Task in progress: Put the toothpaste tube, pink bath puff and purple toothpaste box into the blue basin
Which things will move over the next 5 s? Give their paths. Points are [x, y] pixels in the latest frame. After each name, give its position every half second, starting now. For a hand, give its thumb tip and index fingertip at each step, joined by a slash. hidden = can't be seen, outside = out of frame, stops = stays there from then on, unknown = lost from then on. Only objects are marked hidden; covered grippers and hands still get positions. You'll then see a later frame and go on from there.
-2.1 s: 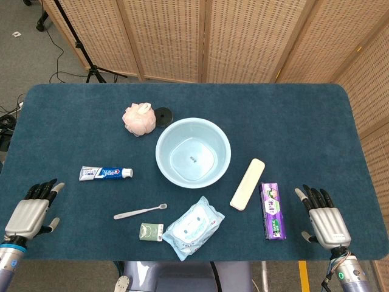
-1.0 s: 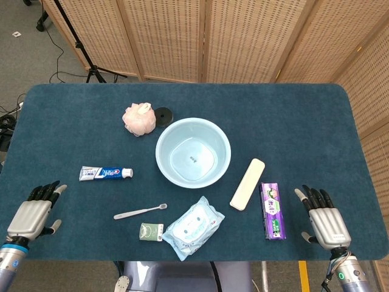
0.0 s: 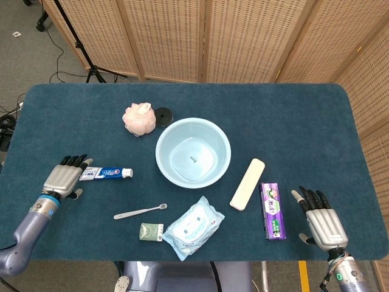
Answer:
blue and white toothpaste tube: [106, 173] [106, 173] [106, 173] [105, 171] [103, 165] [116, 152] [157, 143] [191, 147] [207, 155] [204, 157] [204, 157]
left robot hand: [81, 190]/[92, 160] [94, 186]/[103, 159] [99, 182]/[107, 160] [100, 179]/[106, 160] [99, 172]/[103, 155] [111, 159]/[117, 142] [150, 150]/[158, 132] [183, 153]/[193, 135] [197, 160]/[208, 141] [186, 158]/[197, 132] [144, 154]/[154, 128]
right robot hand: [300, 235]/[292, 191] [300, 234]/[293, 190] [300, 233]/[293, 190] [300, 233]/[293, 190] [300, 234]/[293, 190] [298, 235]/[292, 191] [299, 234]/[294, 190] [304, 231]/[301, 187] [307, 229]/[306, 186] [307, 229]/[304, 186] [303, 231]/[298, 188]

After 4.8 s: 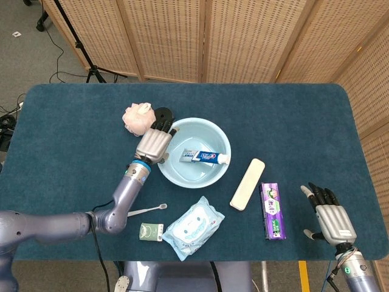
pink bath puff: [139, 119] [139, 119] [139, 119] [139, 119] [139, 119] [139, 119] [142, 120] [142, 125] [140, 126] [136, 121] [131, 110]
left robot hand: [168, 155]/[178, 128] [117, 156]/[127, 129] [97, 164]/[106, 135] [111, 156]/[119, 125] [124, 144]/[130, 113] [128, 137]/[133, 108] [133, 139]/[139, 108] [134, 138]/[139, 112] [130, 134]/[135, 115] [126, 127]/[131, 110] [120, 119]/[124, 98]
right robot hand: [305, 230]/[301, 187] [301, 233]/[295, 190] [299, 235]/[293, 192] [301, 234]/[296, 192] [306, 233]/[302, 191] [310, 231]/[307, 189] [312, 231]/[310, 189] [312, 231]/[309, 189] [311, 231]/[309, 189] [307, 232]/[304, 190] [300, 235]/[294, 192]

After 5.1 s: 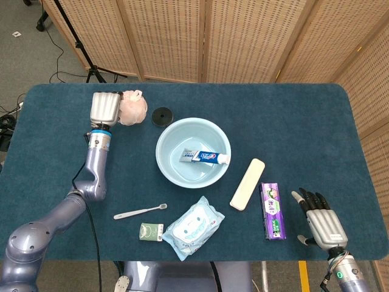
pink bath puff: [130, 108] [162, 120] [184, 145] [181, 161] stops
left robot hand: [119, 117]/[123, 96] [148, 122]/[154, 105] [170, 147]/[177, 129] [168, 163]/[176, 145] [150, 169]/[159, 137] [115, 179]/[123, 145] [89, 204]/[98, 168] [78, 218]/[84, 183] [76, 221]/[81, 186] [81, 224]/[85, 189] [82, 224]/[86, 190]
right robot hand: [298, 236]/[292, 192] [292, 241]/[283, 196] [295, 238]/[289, 193] [295, 238]/[289, 193] [295, 240]/[288, 195] [296, 241]/[287, 196] [294, 242]/[285, 198] [291, 241]/[282, 198] [284, 235]/[278, 192] [285, 222]/[285, 179] [276, 226]/[274, 181]

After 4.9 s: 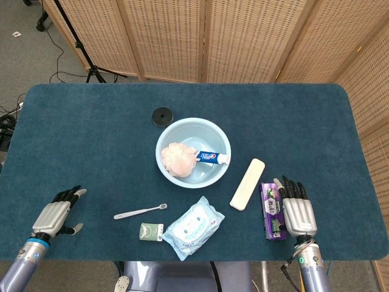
purple toothpaste box: [272, 211] [272, 211] [272, 210] [273, 207] [273, 206] [276, 202] [282, 196] [284, 194] stops
right robot hand: [278, 226]/[275, 179] [270, 228]/[270, 186] [270, 229]/[270, 190] [269, 227]/[270, 189] [266, 231]/[266, 189] [276, 228]/[276, 184] [289, 219]/[294, 179] [292, 215]/[295, 175] [290, 211]/[291, 171] [288, 205]/[289, 167] [292, 206]/[293, 174]

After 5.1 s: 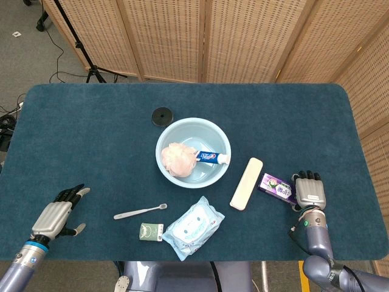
purple toothpaste box: [286, 192] [288, 193] [291, 191] [295, 184] [294, 165] [262, 150] [226, 154] [208, 152] [213, 150] stops
left robot hand: [84, 224]/[89, 189] [84, 224]/[89, 189] [84, 224]/[89, 189] [84, 224]/[89, 189] [83, 221]/[86, 186] stops
right robot hand: [294, 206]/[294, 176] [297, 206]/[296, 182] [299, 204]/[298, 181] [305, 198]/[305, 173] [304, 181]/[305, 155] [274, 165]/[271, 138] [238, 165]/[232, 139] [221, 163]/[216, 134] [232, 160]/[226, 124] [269, 172]/[266, 130] [304, 198]/[304, 152]

